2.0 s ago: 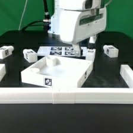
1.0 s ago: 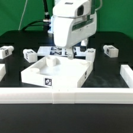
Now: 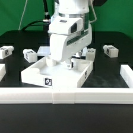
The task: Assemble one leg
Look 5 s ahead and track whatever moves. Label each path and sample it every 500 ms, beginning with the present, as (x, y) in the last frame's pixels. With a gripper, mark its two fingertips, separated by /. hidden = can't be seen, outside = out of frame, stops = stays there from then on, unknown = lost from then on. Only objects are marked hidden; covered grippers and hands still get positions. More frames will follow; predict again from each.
white square tabletop: (59, 71) (56, 72) (57, 73) (61, 74) (63, 75) (84, 76) (99, 77) stops
gripper: (69, 68)/(77, 62) (73, 66)/(74, 65) (73, 65)/(74, 65) (73, 65)/(73, 64) (73, 66)/(73, 65) (87, 67)/(86, 66) (100, 69)/(100, 68) (100, 70)/(99, 67) (101, 73)/(98, 65) (102, 66)/(102, 58) (108, 54)/(111, 48)

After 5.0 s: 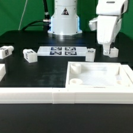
white table leg with tags: (111, 51) (111, 51) (111, 51) (111, 51) (111, 51) (111, 51) (111, 51) (110, 51) (110, 49) (111, 40) (112, 38)
gripper: (108, 54)/(111, 48) (105, 53)/(114, 48) (104, 49)/(120, 46) (104, 47)/(120, 44) (106, 44)/(121, 42) (106, 48)/(121, 45) (103, 52)/(117, 49) (107, 51)/(113, 50) (107, 51)/(113, 50) (108, 37)/(115, 36) (110, 38)/(116, 37)

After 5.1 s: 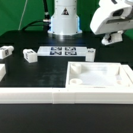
white table leg with tags: (112, 39) (109, 40) (107, 40) (114, 41) (120, 41) (124, 46) (126, 51) (124, 54) (124, 58) (126, 63) (127, 65)
gripper: (110, 39)/(116, 38) (104, 40)/(111, 39) (103, 39)/(110, 38) (115, 40)/(123, 38) (117, 41)/(124, 40) (119, 47)/(128, 45) (122, 51)/(130, 49) (119, 54)/(127, 52) (119, 56)/(128, 55) (122, 63)/(131, 61) (122, 64)/(131, 63)

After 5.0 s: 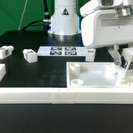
white square tabletop: (100, 78) (101, 76) (96, 75) (95, 75) (95, 75) (95, 75) (95, 75) (95, 75) (96, 73) (98, 72) (98, 72)
white table leg with tags: (127, 65) (128, 67) (123, 67) (120, 67) (118, 67) (118, 67) (118, 67) (119, 66) (121, 65) stops
gripper: (122, 64)/(131, 63) (124, 65)/(132, 64) (116, 66)/(125, 65) (111, 67)/(129, 64) (110, 67)/(130, 64) (111, 57)/(131, 55) (113, 60)/(132, 56) (116, 61)/outside (120, 60)/(130, 57) (120, 60)/(130, 58) (116, 59)/(128, 59)

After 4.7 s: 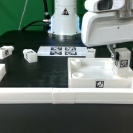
gripper: (119, 60)/(130, 58) (114, 59)/(127, 59) (115, 58)/(125, 60) (116, 58)/(123, 61) (112, 58)/(129, 62) (110, 60)/outside (112, 61)/outside (114, 61)/(128, 60) (116, 61)/(127, 60) (116, 61)/(128, 61) (119, 60)/(128, 62)

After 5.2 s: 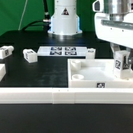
gripper: (119, 60)/(127, 63) (122, 59)/(127, 63) (117, 58)/(132, 64) (113, 59)/outside (112, 62)/outside (119, 63)/(131, 63) (118, 62)/(130, 63) (120, 62)/(130, 65) (122, 62)/(127, 66) (116, 60)/(132, 68) (114, 60)/outside

